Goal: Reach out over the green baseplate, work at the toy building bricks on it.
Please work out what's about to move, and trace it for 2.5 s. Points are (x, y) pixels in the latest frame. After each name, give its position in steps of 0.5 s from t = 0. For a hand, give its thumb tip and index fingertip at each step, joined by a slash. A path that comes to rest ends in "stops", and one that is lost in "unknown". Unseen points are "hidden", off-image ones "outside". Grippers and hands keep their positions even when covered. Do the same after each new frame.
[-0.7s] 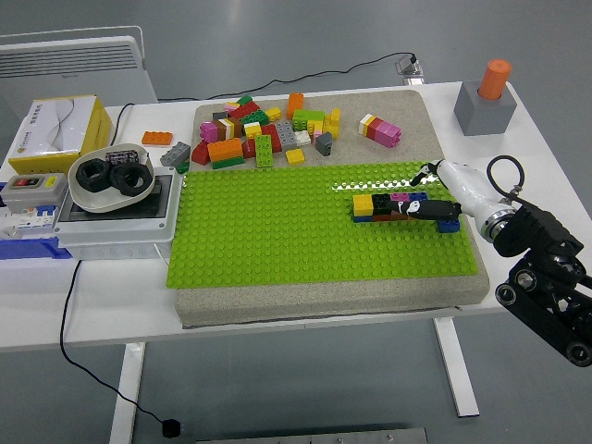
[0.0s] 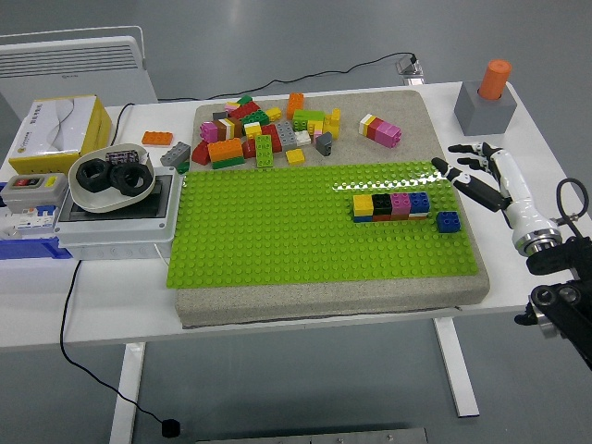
white and black five-fingered robot hand: (434, 162)/(450, 149) (543, 121)/(538, 115) (587, 118)/(571, 121) (581, 120)/(566, 123) (573, 127)/(559, 130) (575, 125)/(562, 129)

